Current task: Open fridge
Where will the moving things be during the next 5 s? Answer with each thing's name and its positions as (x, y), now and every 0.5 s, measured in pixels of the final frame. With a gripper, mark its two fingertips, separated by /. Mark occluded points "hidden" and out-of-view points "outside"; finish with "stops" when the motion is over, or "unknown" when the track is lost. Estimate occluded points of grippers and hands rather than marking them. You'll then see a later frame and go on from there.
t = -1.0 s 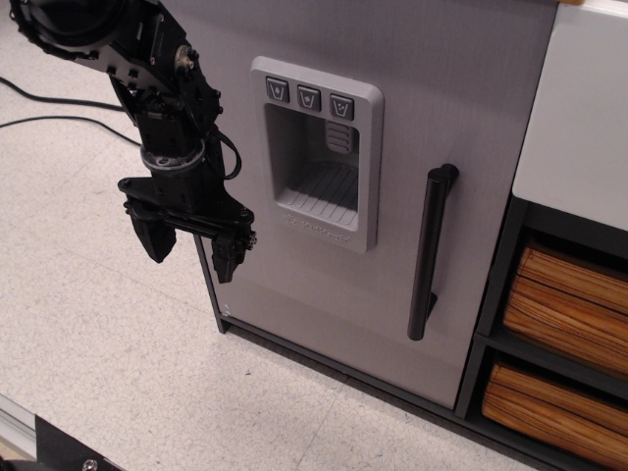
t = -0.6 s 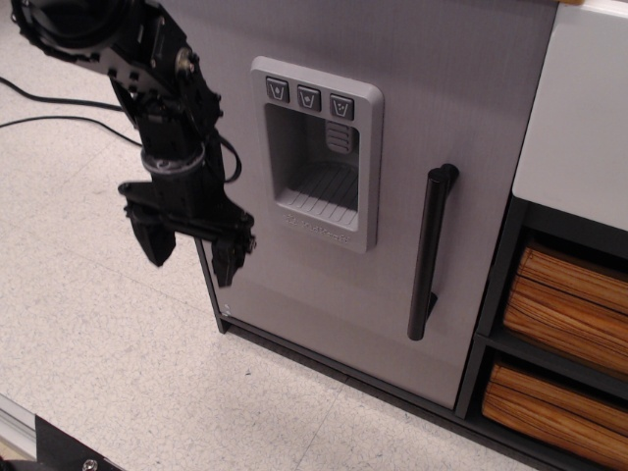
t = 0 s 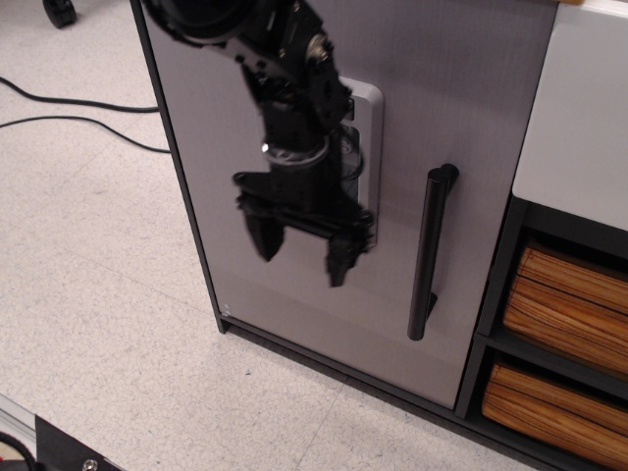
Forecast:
gray fridge door with black handle: (341, 172) (341, 172) (341, 172) (335, 177) (327, 187) (317, 196) (304, 206) (298, 210) stops
black robot gripper: (268, 260)/(336, 286) (366, 247)/(436, 277) (383, 206)/(456, 231) (384, 202)/(445, 222) (371, 224)/(411, 242) (346, 246)/(375, 264) (274, 266)/(329, 296) (258, 317)/(326, 363) (346, 375)/(424, 423) (386, 354)/(465, 396) (425, 333)/(506, 370)

